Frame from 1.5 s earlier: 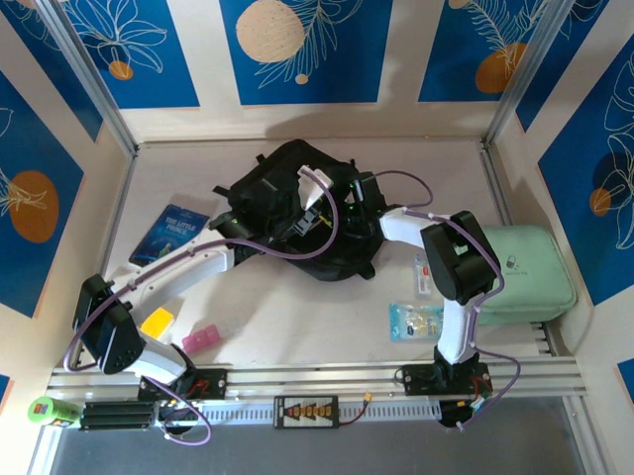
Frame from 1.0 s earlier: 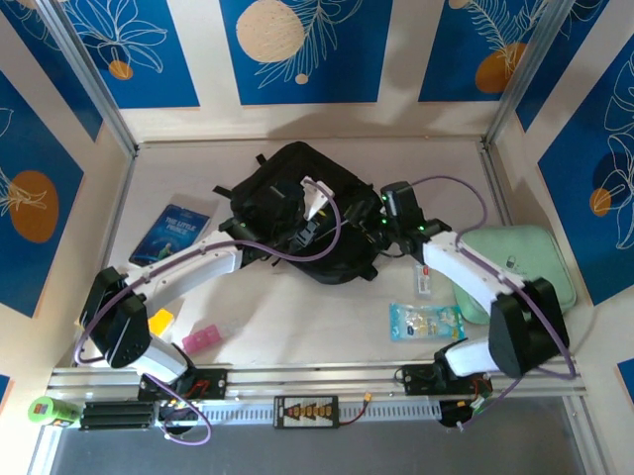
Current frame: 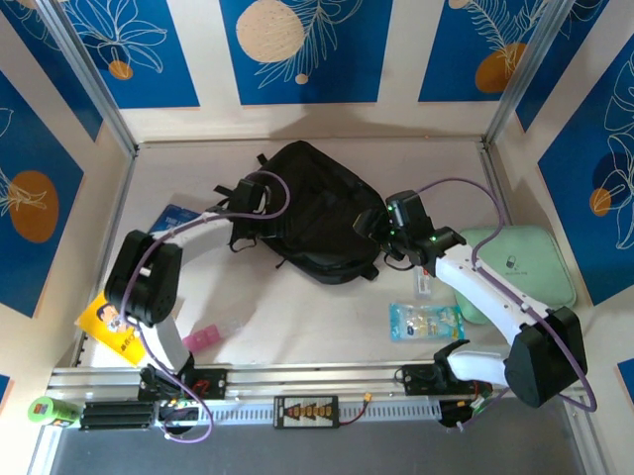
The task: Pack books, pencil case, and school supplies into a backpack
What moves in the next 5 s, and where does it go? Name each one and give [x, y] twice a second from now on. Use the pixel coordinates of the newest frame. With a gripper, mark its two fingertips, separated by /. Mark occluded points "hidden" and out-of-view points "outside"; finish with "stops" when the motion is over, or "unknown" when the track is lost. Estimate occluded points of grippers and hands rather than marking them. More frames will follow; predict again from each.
black backpack: [309, 212] [321, 207] [332, 202] stops
blue Little Prince book: [169, 237] [171, 240] [172, 242] [191, 247] [223, 254] [249, 259] [249, 259] [251, 258] [252, 256] stops
left gripper: [282, 227]/[281, 233] [245, 227]/[242, 235] [207, 228]/[203, 237] [209, 235]/[203, 244] [237, 246]/[230, 256] [250, 247]/[241, 258] [228, 251]/[210, 271] [234, 256]/[214, 275] [238, 253]/[218, 271] [242, 249]/[222, 267] [244, 249]/[225, 265]
right gripper: [357, 230]/[362, 237] [349, 230]/[354, 238] [341, 230]/[346, 238] [333, 230]/[338, 238] [325, 230]/[330, 238] [308, 230]/[312, 238] [270, 246]/[271, 251] [273, 256]/[275, 261] stops

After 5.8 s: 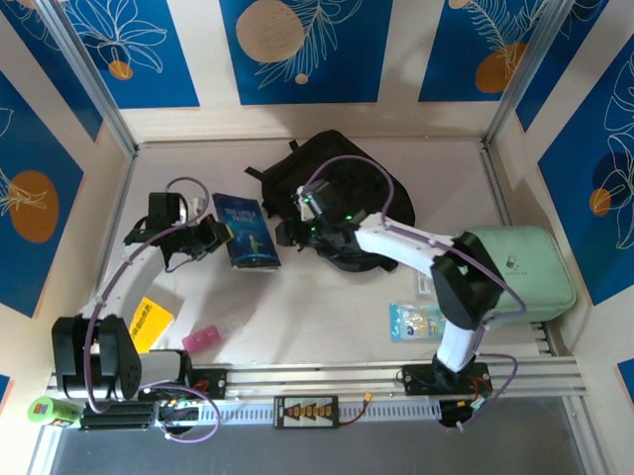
black backpack: [337, 200] [337, 200] [337, 200] [337, 200] [337, 200] [337, 200] [337, 200] [318, 201] [295, 202] [272, 204] [272, 204]
blue Little Prince book: [246, 233] [272, 191] [290, 180] [300, 175] [304, 176] [348, 179] [379, 197] [387, 205] [390, 210] [393, 216] [394, 216]
left gripper: [233, 234]/[229, 240] [258, 196]/[253, 206] [280, 187]/[275, 196] [291, 182]/[286, 193] [292, 184]/[287, 196] [299, 206]/[291, 220] [306, 206]/[302, 217] [306, 216]/[301, 225] [304, 229]/[298, 239] [302, 242]/[294, 252] [315, 251]/[303, 263]
right gripper: [281, 236]/[285, 245] [309, 218]/[322, 238] [322, 198]/[331, 225] [320, 189]/[323, 212] [320, 191]/[323, 204] [357, 195]/[362, 205] [385, 215]/[390, 224] [391, 223]/[396, 231] [393, 226]/[397, 234] stops

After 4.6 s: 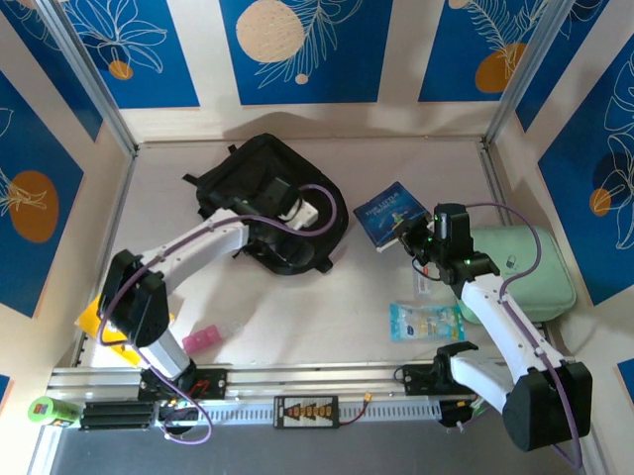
black backpack: [272, 204] [272, 204] [272, 204] [274, 205] [280, 210] [287, 214] [289, 215] [290, 216] stops
blue Little Prince book: [393, 216] [394, 216] [395, 216] [406, 216] [388, 215] [350, 220] hidden hidden hidden hidden hidden
left gripper: [310, 250]/[301, 260] [316, 251]/[303, 264] [313, 249]/[302, 261] [312, 239]/[306, 245] [314, 228]/[311, 232] [314, 225]/[311, 229] [314, 227]/[311, 231] [317, 229]/[314, 233] [319, 230]/[316, 234] [320, 236]/[315, 243] [316, 241]/[308, 251]
right gripper: [394, 230]/[399, 237] [395, 230]/[400, 237] [396, 230]/[401, 237] [405, 231]/[410, 239] [392, 230]/[397, 238] [362, 232]/[367, 240] [341, 230]/[345, 239] [328, 223]/[332, 235] [315, 217]/[318, 230] [338, 220]/[343, 232] [365, 225]/[372, 236]

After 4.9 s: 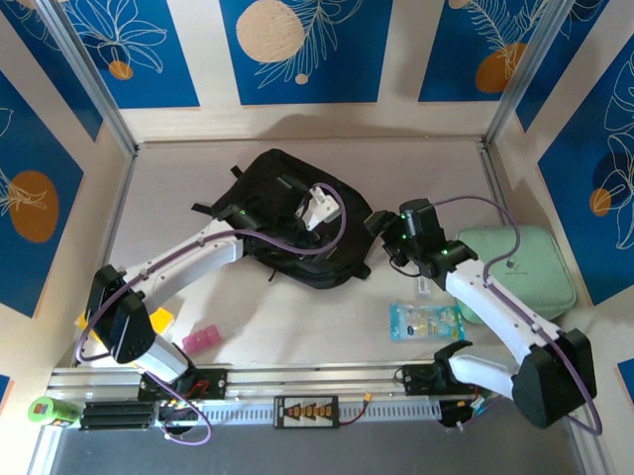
black backpack: [294, 219] [295, 219] [316, 205] [322, 201] stops
yellow book: [125, 322] [125, 322] [125, 322] [125, 322] [125, 322] [123, 322] [161, 300] [206, 275] [230, 261] stops
left gripper: [321, 242]/[312, 252] [285, 232]/[283, 239] [301, 209]/[300, 216] [262, 208]/[259, 215] [177, 265]/[171, 274] [152, 291]/[146, 301] [184, 277]/[177, 287] [223, 258]/[215, 268] [225, 246]/[213, 262] [207, 251]/[191, 273] [213, 259]/[198, 279]
right gripper: [367, 224]/[373, 236] [356, 232]/[361, 240] [354, 232]/[359, 240] [352, 229]/[357, 237] [344, 220]/[349, 228] [343, 219]/[348, 227] [338, 219]/[343, 227] [333, 220]/[338, 228] [296, 229]/[300, 236] [253, 244]/[255, 250] [250, 253]/[252, 259]

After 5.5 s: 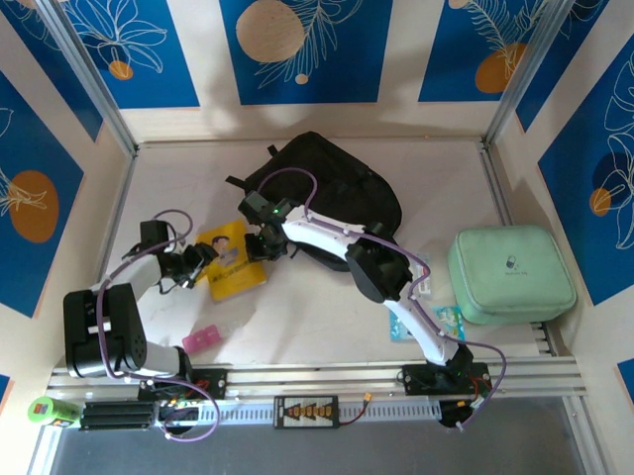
yellow book: [232, 261] [234, 255] [234, 256] [234, 256] [235, 255] [234, 251] [234, 246] [242, 207] [267, 189] [284, 184] [283, 189]
left gripper: [216, 257]/[200, 280] [221, 246]/[204, 269] [221, 255]/[203, 279] [220, 258]/[202, 281] [223, 258]/[206, 278] [225, 259]/[213, 274] [227, 260]/[220, 270] [236, 224]/[231, 234] [263, 207]/[257, 216] [282, 201]/[275, 210] [281, 204]/[274, 214]
right gripper: [253, 255]/[255, 261] [256, 252]/[258, 258] [256, 252]/[258, 258] [256, 252]/[258, 258] [257, 252]/[259, 258] [259, 251]/[261, 258] [262, 249]/[263, 257] [292, 225]/[309, 239] [300, 209]/[312, 229] [301, 200]/[305, 222] [297, 203]/[299, 218]

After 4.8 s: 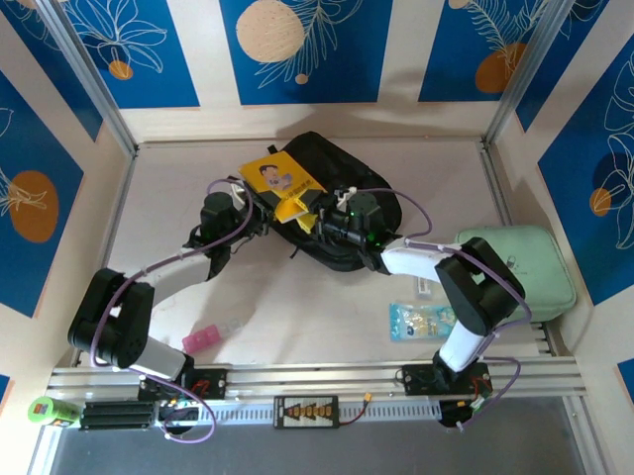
yellow book: [283, 186] [281, 193] [325, 190] [402, 182] [421, 191] [421, 193] [442, 192] [417, 204] [364, 207] [342, 205] [333, 204]
left gripper: [281, 203]/[274, 212] [280, 207]/[273, 217] [306, 212]/[295, 233] [363, 247]/[352, 258] [373, 254]/[361, 267] [368, 251]/[359, 261] [355, 235]/[350, 239] [347, 215]/[343, 219] stops
right gripper: [298, 200]/[299, 219] [296, 207]/[299, 217] [335, 204]/[340, 213] [406, 194]/[411, 203] [422, 202]/[427, 211] [421, 204]/[426, 212] [439, 205]/[444, 214] [419, 214]/[424, 222] [375, 216]/[380, 224] [352, 211]/[356, 219] [344, 210]/[348, 220]

